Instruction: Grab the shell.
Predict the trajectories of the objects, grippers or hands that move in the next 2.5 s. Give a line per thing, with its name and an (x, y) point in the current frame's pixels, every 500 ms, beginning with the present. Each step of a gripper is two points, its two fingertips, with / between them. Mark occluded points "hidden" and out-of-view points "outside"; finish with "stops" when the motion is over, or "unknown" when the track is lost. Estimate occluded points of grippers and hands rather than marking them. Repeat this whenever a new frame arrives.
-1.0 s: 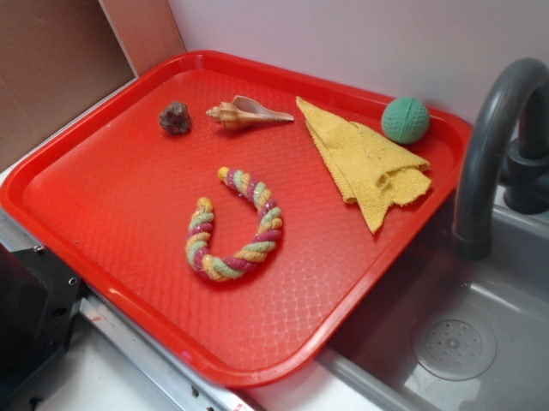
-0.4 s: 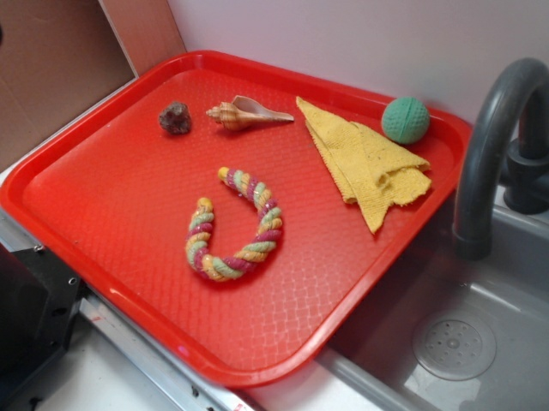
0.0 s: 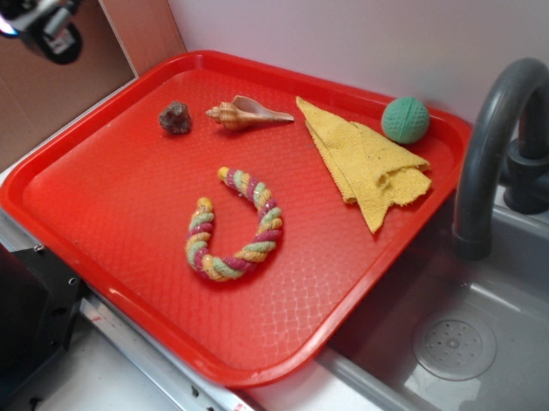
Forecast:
robot's right gripper: (31, 34)/(75, 51) (150, 47)/(183, 69) (211, 72)/(231, 99) (227, 86)/(242, 115) (232, 107)/(248, 136) (247, 112)/(256, 133)

